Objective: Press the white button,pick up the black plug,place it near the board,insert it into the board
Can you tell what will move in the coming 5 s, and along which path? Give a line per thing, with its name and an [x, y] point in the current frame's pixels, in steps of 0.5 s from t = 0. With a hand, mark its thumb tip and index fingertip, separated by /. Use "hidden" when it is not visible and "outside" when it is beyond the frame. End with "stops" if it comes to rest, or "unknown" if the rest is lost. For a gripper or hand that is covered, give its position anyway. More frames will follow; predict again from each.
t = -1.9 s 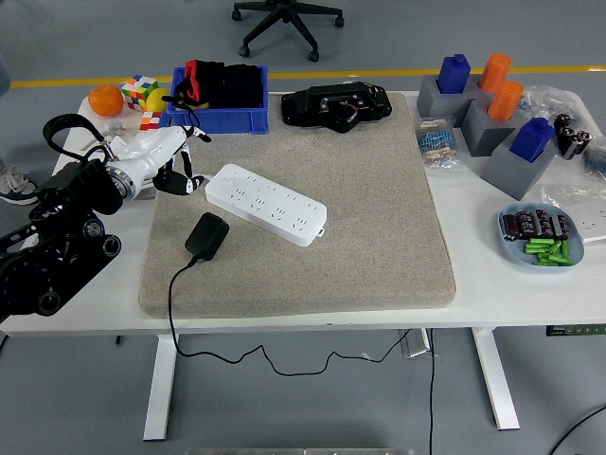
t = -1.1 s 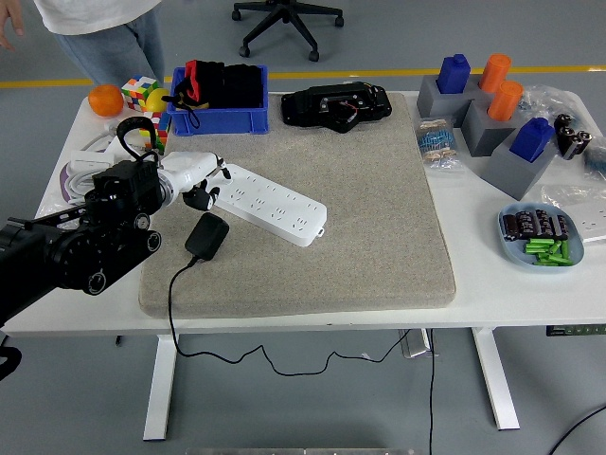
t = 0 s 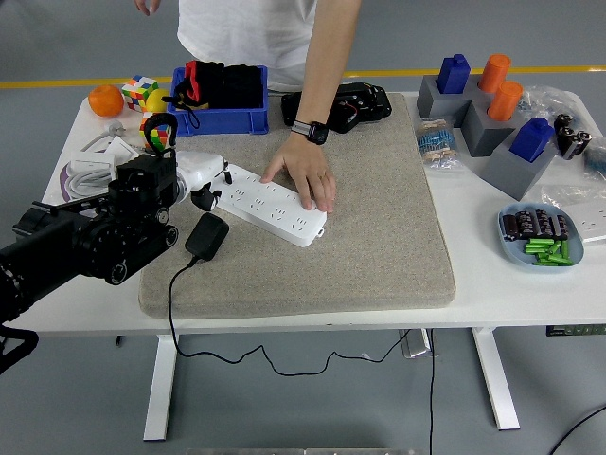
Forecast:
black plug adapter: [206, 236] [206, 236] [206, 236] [206, 236] [206, 236] [206, 236] [206, 236] [206, 236] [210, 233] [220, 193] [228, 192]
left robot hand: [220, 193]/[229, 183] [219, 194]/[229, 183] [223, 177]/[231, 158] [232, 197]/[221, 154] [234, 225]/[212, 172] [227, 246]/[203, 199] [230, 248]/[206, 202] [223, 254]/[206, 211] [224, 248]/[211, 211] [233, 209]/[217, 172] [241, 207]/[225, 173]
human hand on the left: [152, 11]/[148, 15] [162, 26]/[158, 31] [164, 31]/[162, 36] [172, 32]/[171, 37] [175, 33]/[174, 38] stops
human hand on the right: [262, 181]/[309, 209] [262, 181]/[309, 209] [262, 179]/[311, 209] [258, 177]/[320, 209] [255, 175]/[324, 209] stops

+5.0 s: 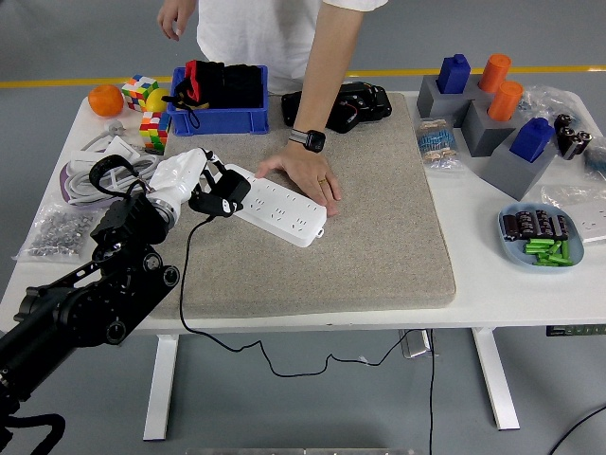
left robot hand: [241, 207]/[225, 173] [240, 204]/[223, 171] [241, 209]/[223, 173] [249, 209]/[231, 174] [262, 199]/[234, 152] [271, 195]/[241, 140] [270, 218]/[238, 164] [266, 229]/[240, 177] [266, 228]/[247, 181] [261, 177]/[244, 135] [179, 135]/[151, 95]
human hand on the left: [179, 34]/[178, 41] [179, 34]/[178, 40] [180, 34]/[179, 40] [180, 34]/[180, 40] [178, 35]/[178, 41] [180, 36]/[180, 42] [180, 36]/[180, 42] [180, 37]/[180, 42] [181, 37]/[181, 43] [185, 36]/[185, 43] [170, 17]/[173, 23]

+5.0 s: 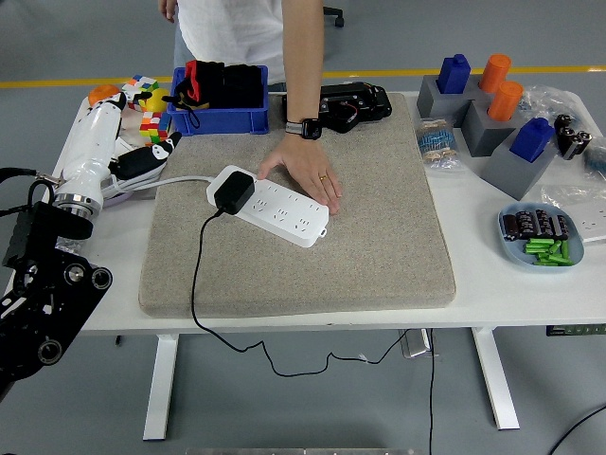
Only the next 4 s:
left robot hand: [179, 135]/[151, 95] [94, 99]/[54, 63] [64, 94]/[22, 58] [61, 99]/[19, 63] [59, 98]/[18, 62] [62, 102]/[20, 66] stops
human hand on the right: [259, 178]/[328, 209] [119, 27]/[124, 39] outside outside outside outside outside outside outside

